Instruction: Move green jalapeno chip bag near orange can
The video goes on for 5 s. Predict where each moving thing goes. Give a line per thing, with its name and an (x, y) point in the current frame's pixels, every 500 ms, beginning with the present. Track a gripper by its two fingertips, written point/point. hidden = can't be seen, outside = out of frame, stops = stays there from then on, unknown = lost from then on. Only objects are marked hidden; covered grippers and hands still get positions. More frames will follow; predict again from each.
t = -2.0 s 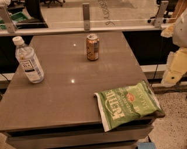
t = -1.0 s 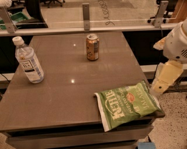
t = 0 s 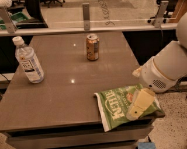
green jalapeno chip bag: (127, 105) (127, 107) (127, 109) (131, 96) (134, 81) (137, 65) (137, 60) (133, 59) (126, 57) (121, 56) (119, 55)
orange can: (93, 47) (93, 47) (93, 47) (93, 47) (93, 47) (93, 47) (93, 47) (93, 47) (93, 47) (92, 47) (89, 45)
robot gripper with yellow fingers: (131, 118)/(133, 74) (128, 113)/(130, 82) (125, 108)/(127, 91) (129, 91)/(130, 82) (132, 75)/(134, 69) (135, 60)/(137, 53) (135, 55)/(137, 49) (131, 54)/(132, 48) (124, 53)/(126, 47) (120, 52)/(121, 47) (116, 52)/(117, 47)

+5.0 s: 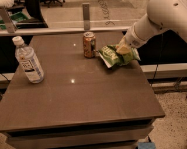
green jalapeno chip bag: (119, 55) (118, 54) (117, 54) (116, 54) (115, 55) (113, 59) (112, 61) stops
robot gripper with yellow fingers: (116, 52)/(117, 47) (115, 52)/(115, 47) (114, 52)/(115, 47) (113, 53)/(114, 46) (112, 56)/(114, 43) (111, 60)/(117, 35) (112, 60)/(118, 30) (115, 59)/(123, 30) (118, 62)/(127, 34) (115, 68)/(123, 41) (110, 72)/(119, 45)

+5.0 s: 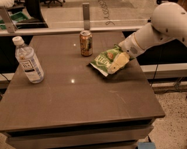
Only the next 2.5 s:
green jalapeno chip bag: (112, 61) (111, 59) (110, 56) (109, 50) stops
robot gripper with yellow fingers: (110, 72)/(119, 45) (108, 71)/(118, 43) (106, 69)/(117, 41) (107, 62)/(118, 35) (114, 60)/(125, 32) (120, 57)/(132, 29)

